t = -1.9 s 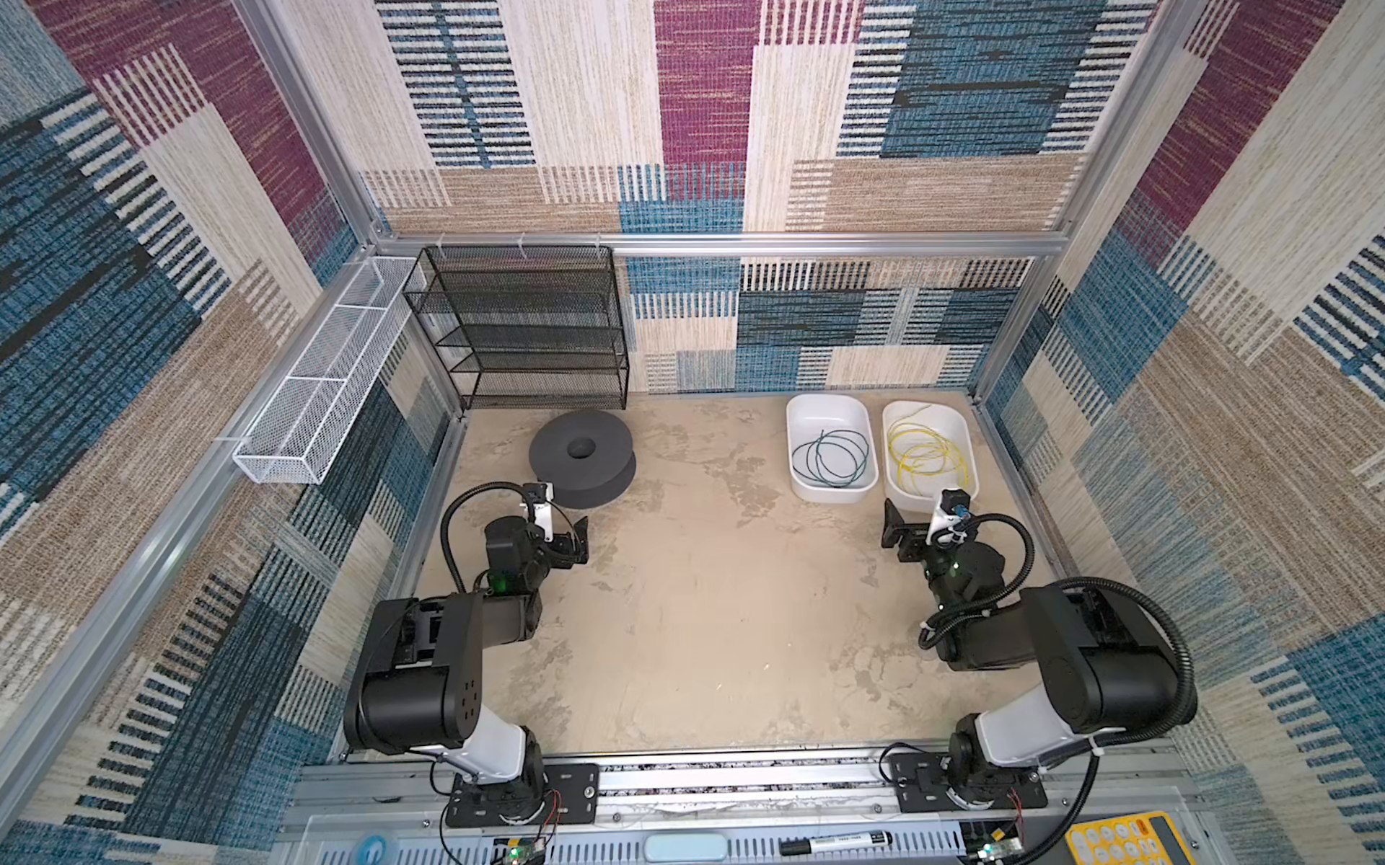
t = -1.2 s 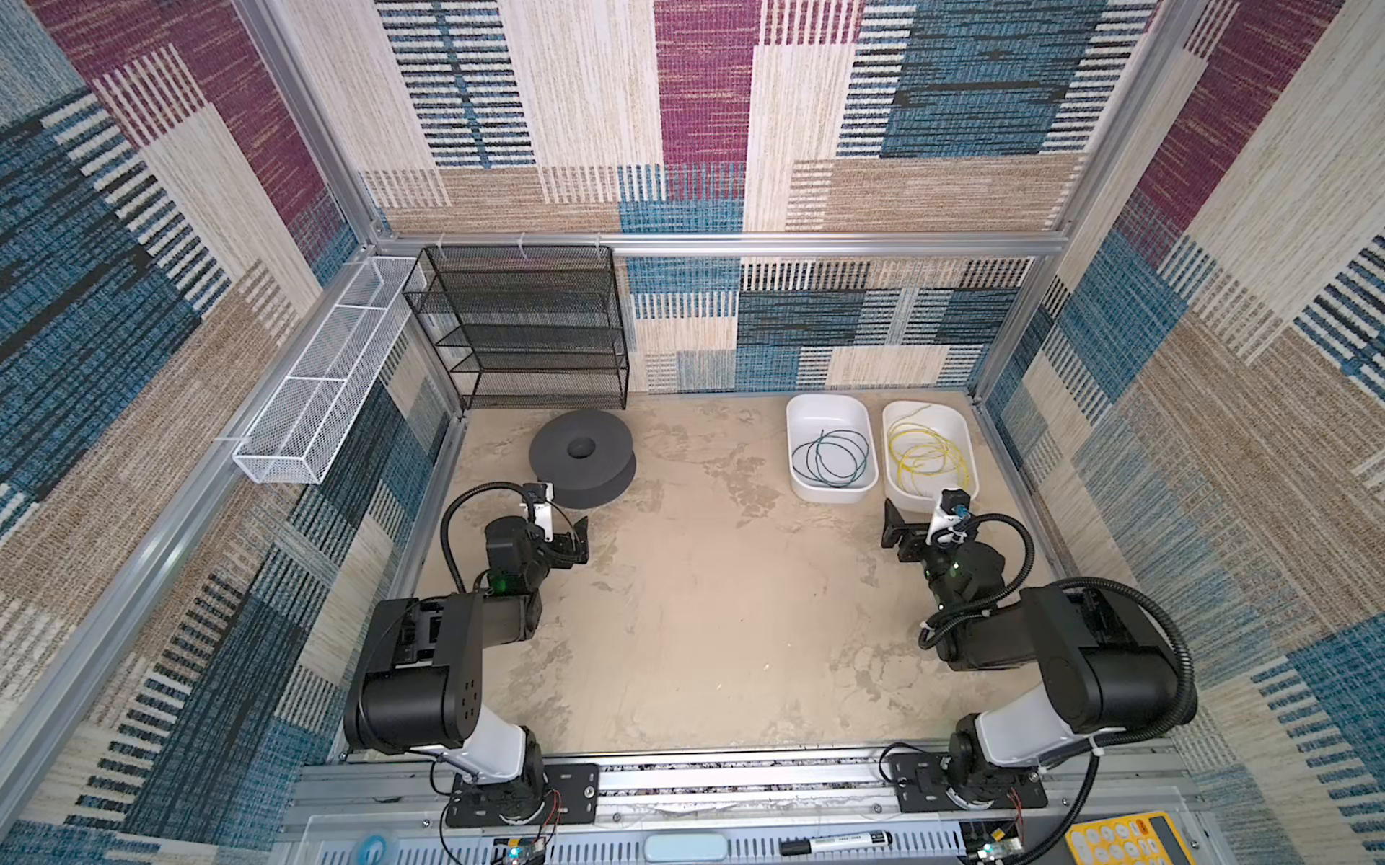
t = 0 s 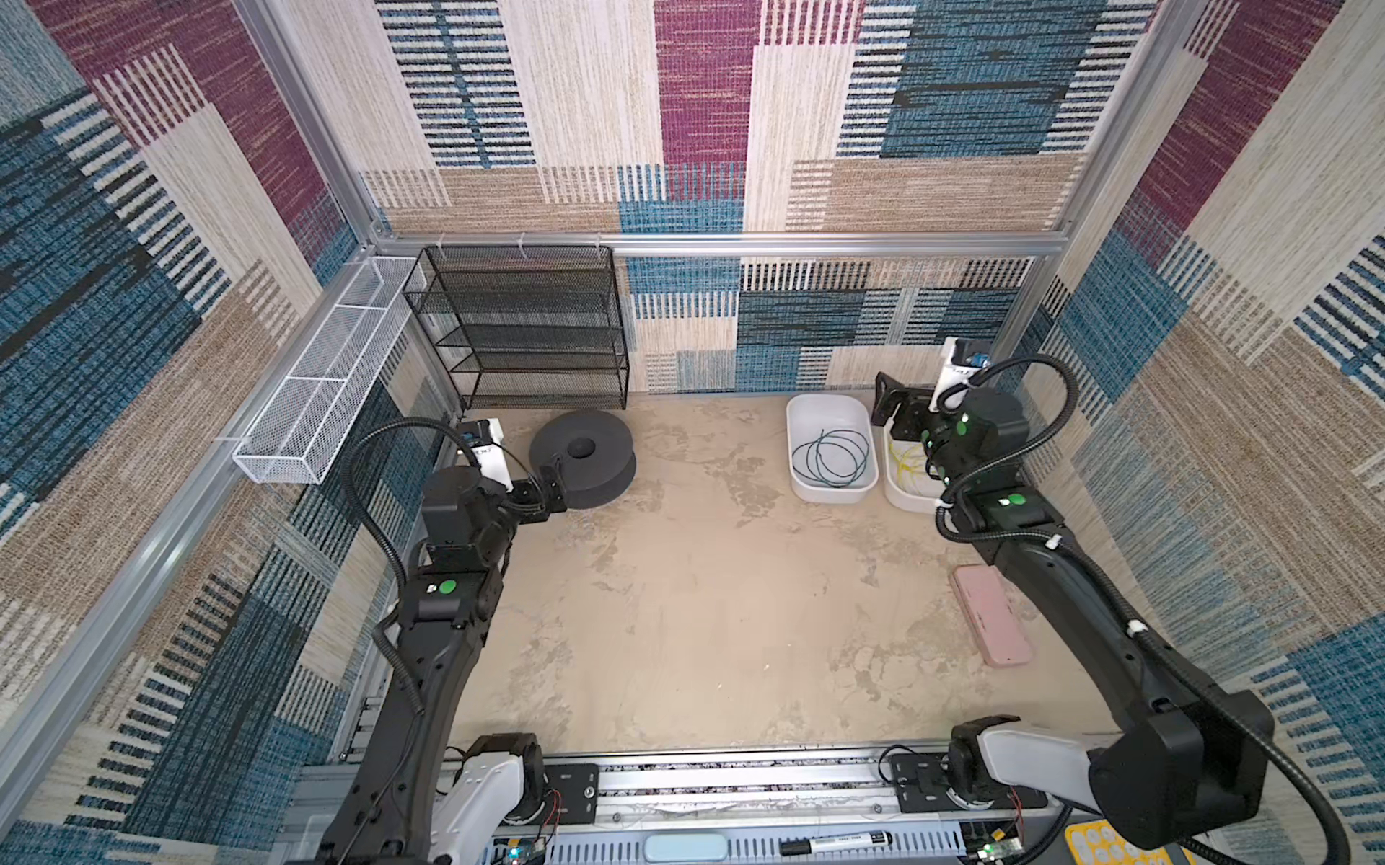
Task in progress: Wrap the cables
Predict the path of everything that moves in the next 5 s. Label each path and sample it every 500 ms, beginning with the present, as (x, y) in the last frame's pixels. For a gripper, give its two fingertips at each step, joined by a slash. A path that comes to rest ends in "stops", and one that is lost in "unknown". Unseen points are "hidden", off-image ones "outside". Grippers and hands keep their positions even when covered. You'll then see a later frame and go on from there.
green cable: (831, 458) (831, 458) (831, 458) (831, 458) (831, 458) (830, 458) (829, 458) (826, 458) (824, 458) (796, 432) (796, 432)
white plastic bin: (831, 448) (831, 448) (831, 448) (831, 448) (831, 448) (830, 449) (829, 450) (826, 450) (824, 450) (799, 426) (799, 426)
robot's left gripper: (499, 466)/(560, 458) (502, 487)/(556, 467) (558, 501)/(594, 487) (578, 501)/(607, 490) (582, 498)/(610, 488) stops
robot's right gripper: (879, 377)/(940, 383) (895, 428)/(916, 434) (888, 408)/(902, 413) (879, 418)/(889, 421) (864, 405)/(877, 410) (860, 412)/(881, 420) (853, 420)/(878, 429) (844, 407)/(862, 414) (850, 402)/(861, 406) (848, 400)/(869, 407) (839, 413)/(866, 419)

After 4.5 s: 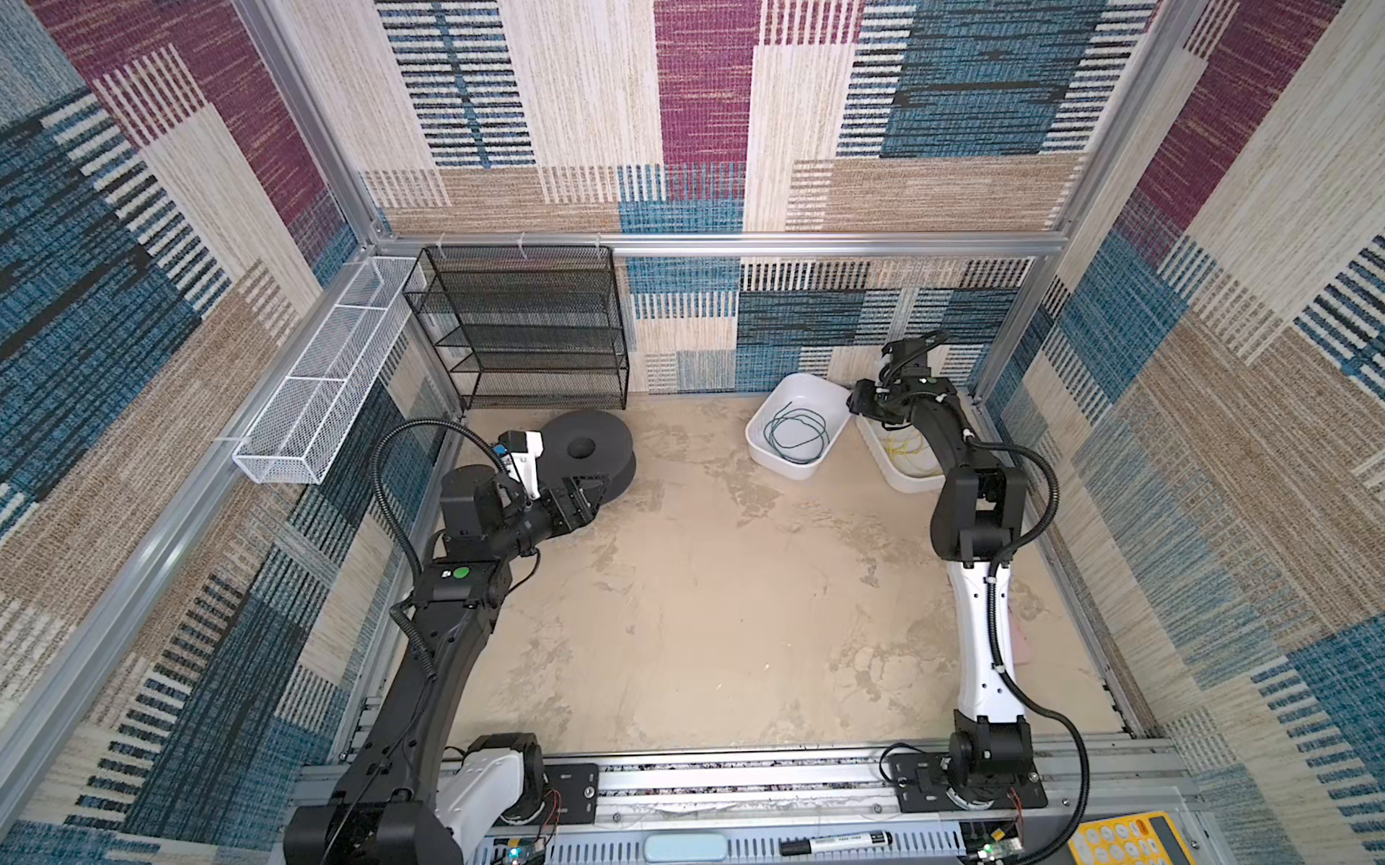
robot's right gripper: (848, 400)/(869, 407) (839, 413)/(866, 419) (815, 458)/(844, 464) (818, 445)/(849, 448) (823, 444)/(855, 445) (821, 463)/(853, 463) (855, 449)/(888, 448) (860, 445)/(901, 449) (844, 451)/(880, 458) (834, 447)/(865, 456) (859, 441)/(893, 450)

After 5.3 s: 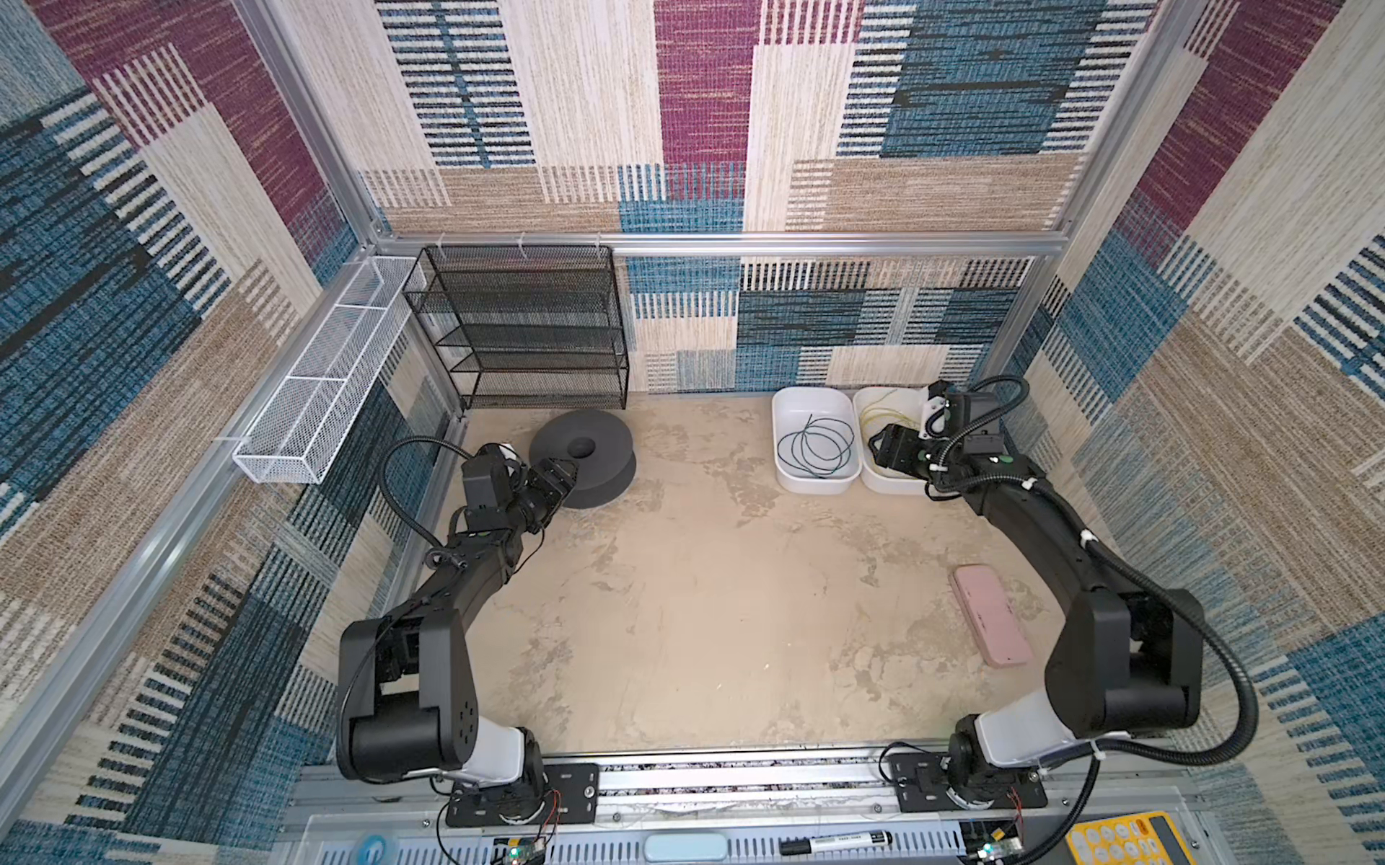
dark gray spool: (582, 458) (583, 456) (584, 453) (583, 455) (637, 488) (715, 537) (745, 558) stops
robot's left gripper: (559, 490)/(577, 464) (558, 492)/(573, 466) (565, 476)/(571, 464) (564, 461)/(564, 459) (589, 497)/(589, 496) (685, 536)/(686, 534) (718, 564)/(718, 564) (698, 570)/(714, 550) (639, 520)/(682, 503) (572, 505)/(602, 477) (577, 493)/(600, 467)
robot's right gripper: (870, 442)/(906, 454) (868, 451)/(902, 463) (862, 446)/(894, 457) (861, 442)/(890, 453) (861, 441)/(887, 452) (865, 447)/(889, 457) (865, 452)/(888, 464) (867, 454)/(891, 467) (865, 446)/(888, 458) (819, 434)/(826, 435) (796, 436)/(815, 436)

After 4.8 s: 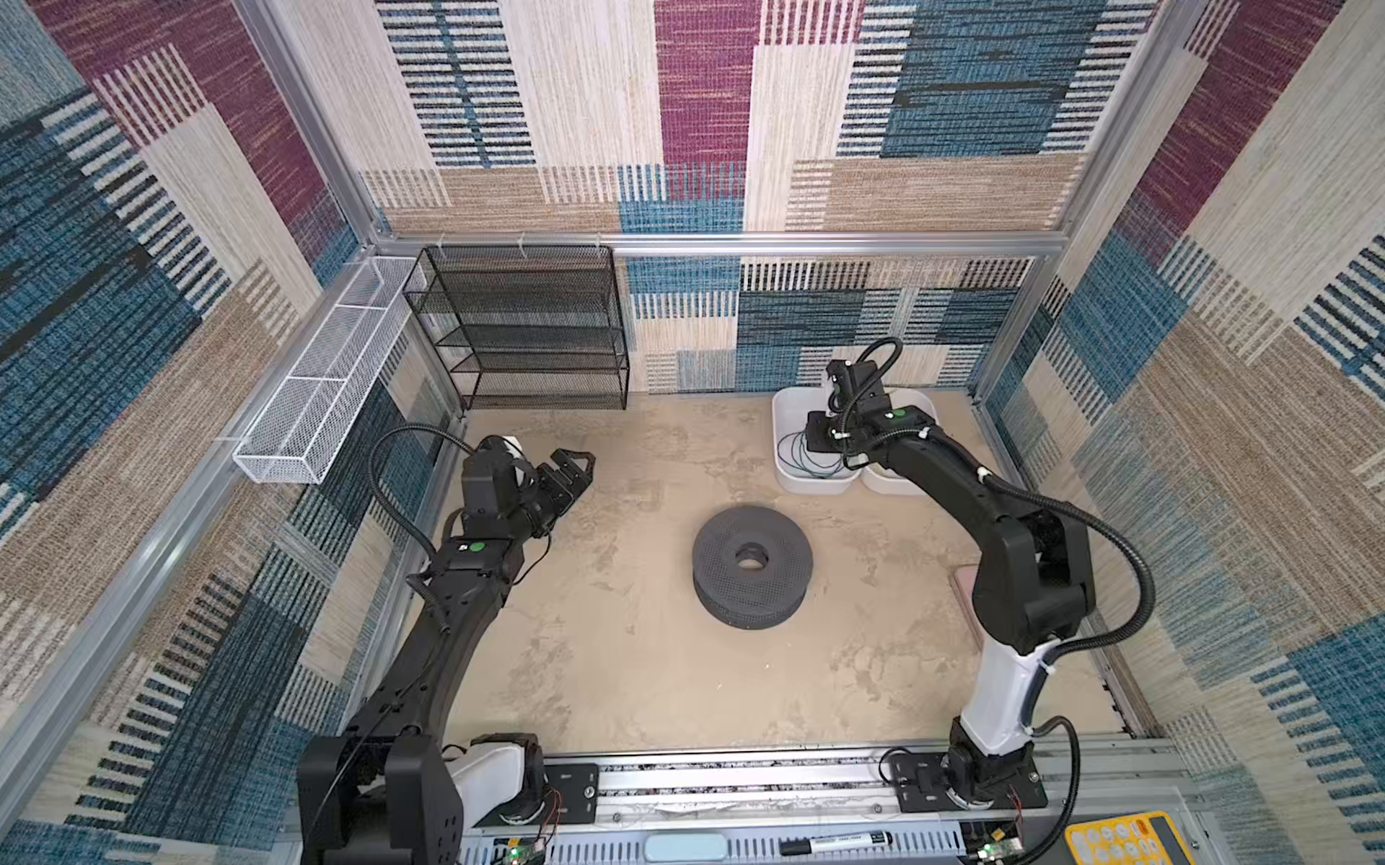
green cable: (814, 445) (814, 445) (814, 445) (814, 445) (816, 420) (816, 411) (762, 447) (741, 463) (733, 468) (731, 465) (720, 459)
robot's left gripper: (563, 492)/(592, 457) (601, 499)/(619, 477) (610, 496)/(626, 474) (613, 496)/(629, 473) (614, 496)/(631, 473) (621, 493)/(637, 470) (657, 492)/(674, 473) (685, 499)/(705, 488) (691, 490)/(704, 484) (697, 484)/(698, 484) (684, 487)/(685, 487)
robot's right gripper: (806, 432)/(824, 432) (792, 440)/(809, 440) (798, 445)/(806, 445) (808, 428)/(810, 428) (816, 397)/(818, 397) (817, 389)/(819, 389) (784, 428)/(786, 428) (768, 457)/(769, 457) (769, 460)/(770, 460) (773, 456)/(774, 456) (774, 443)/(789, 446)

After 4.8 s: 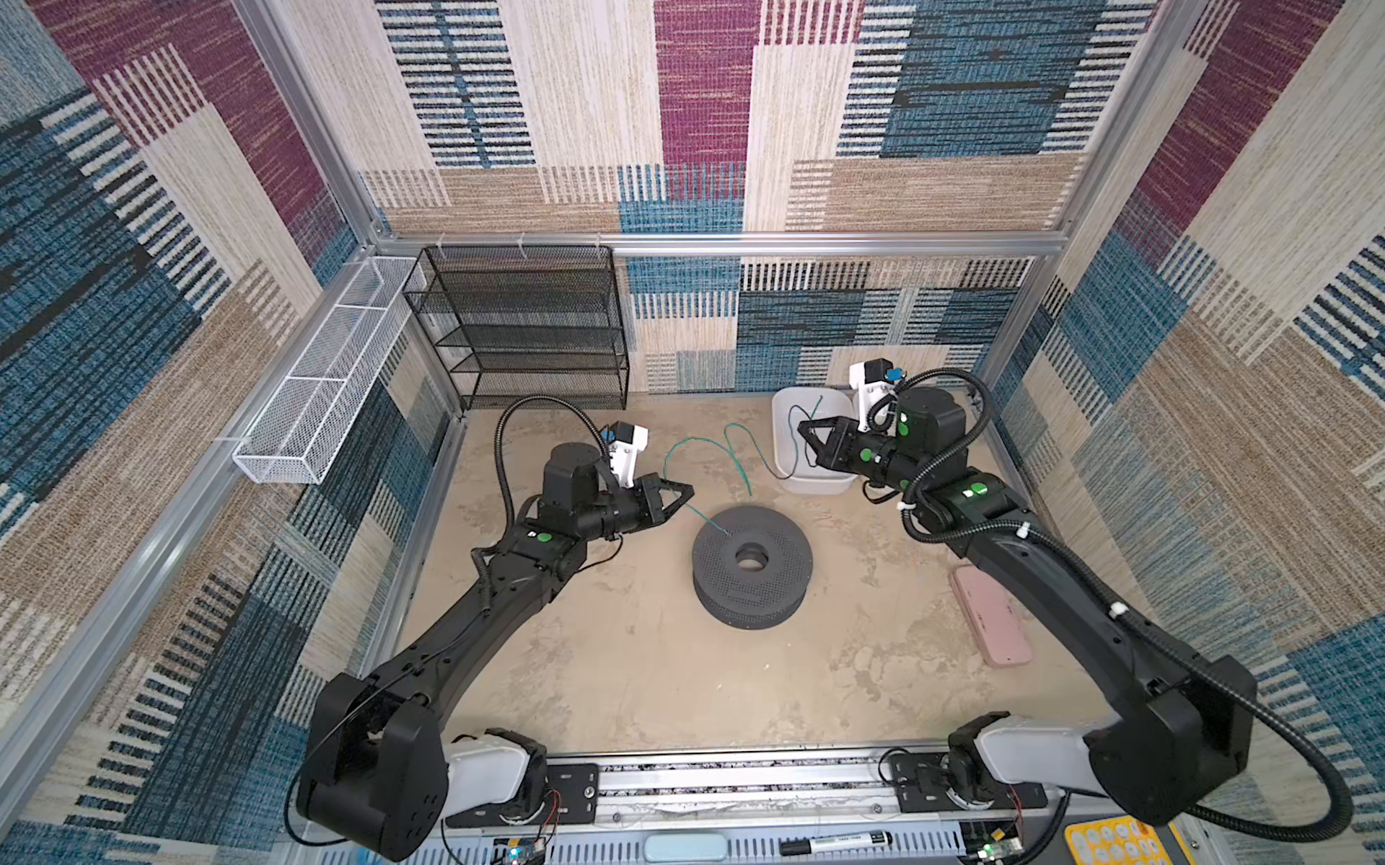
green cable: (731, 461) (704, 455) (692, 448) (692, 439) (726, 425) (772, 365) (772, 373) (776, 383) (779, 402) (772, 436) (773, 439)
robot's left gripper: (692, 491)/(693, 490) (671, 463)/(672, 463) (654, 443)/(656, 443) (655, 445)/(656, 445) (666, 463)/(667, 463) (687, 525)/(688, 526) (715, 558)/(716, 558) (718, 535)/(719, 536) (717, 482)/(718, 482) (708, 490)/(709, 490) (711, 505)/(711, 506)
robot's right gripper: (798, 427)/(800, 428) (786, 441)/(801, 445) (687, 441)/(705, 439) (667, 442)/(680, 441) (743, 391)/(744, 392) (829, 286)/(830, 287) (817, 283)/(819, 284) (803, 333)/(821, 346) (810, 370)/(841, 386) (824, 379)/(846, 390) (732, 429)/(747, 448)

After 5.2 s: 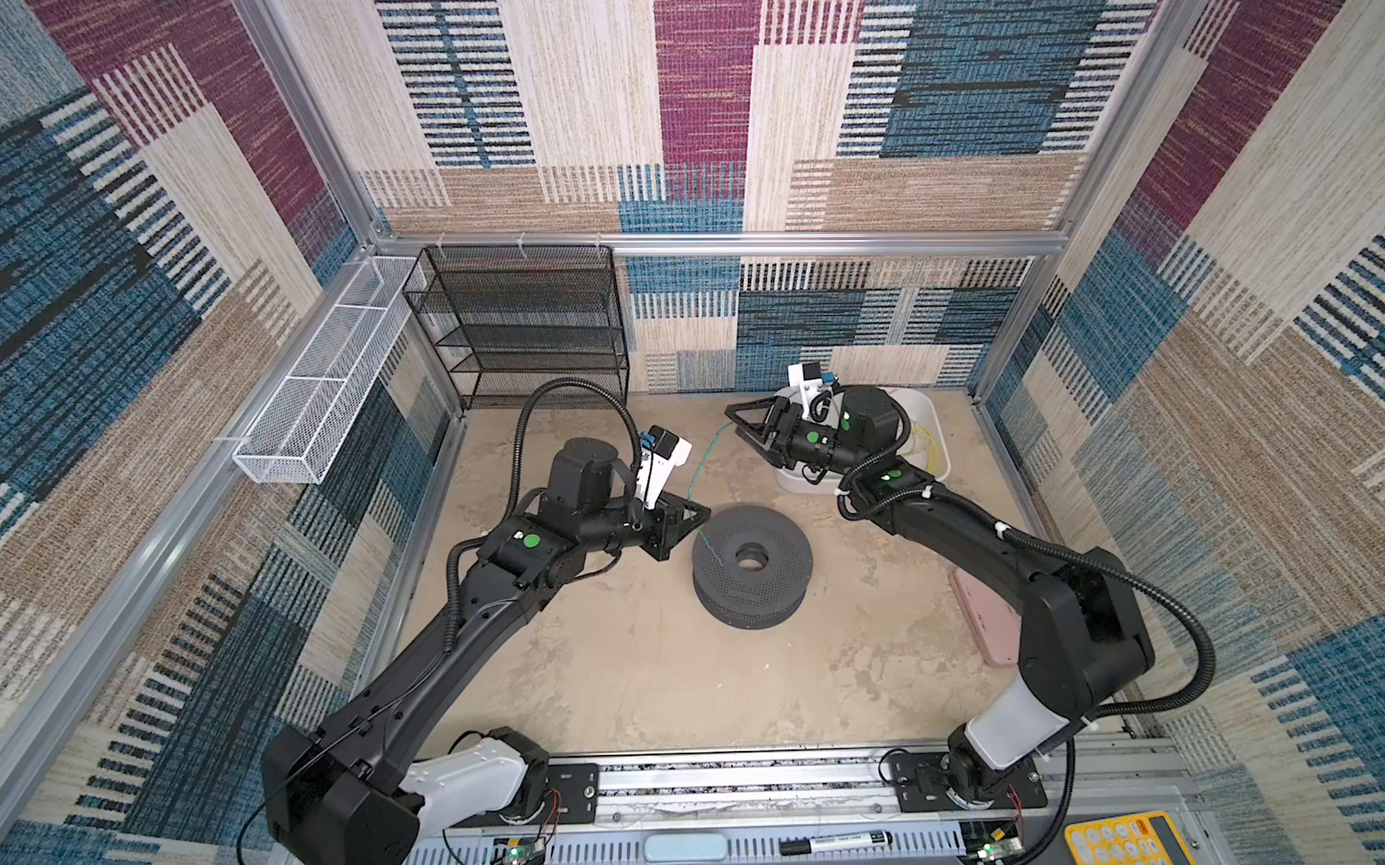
green cable: (775, 437) (783, 314) (807, 303) (859, 284) (842, 308) (827, 336) (822, 346) (820, 342) (783, 366) (751, 386) (744, 398)
robot's left gripper: (709, 514)/(710, 514) (709, 524)/(710, 524) (718, 526)/(719, 527) (699, 554)/(725, 575) (664, 461)/(703, 487) (711, 441)/(737, 456) (727, 461)/(735, 466) (720, 460)/(722, 460) (688, 450)/(689, 451) (658, 466)/(659, 467) (649, 482)/(651, 483)
robot's right gripper: (728, 410)/(737, 429) (726, 384)/(726, 384) (741, 370)/(741, 372) (770, 346)/(770, 347) (739, 398)/(740, 399) (731, 422)/(731, 422) (727, 428)/(728, 429) (726, 423)/(735, 429) (781, 443)/(797, 444) (824, 375)/(838, 375) (799, 395)/(830, 388)

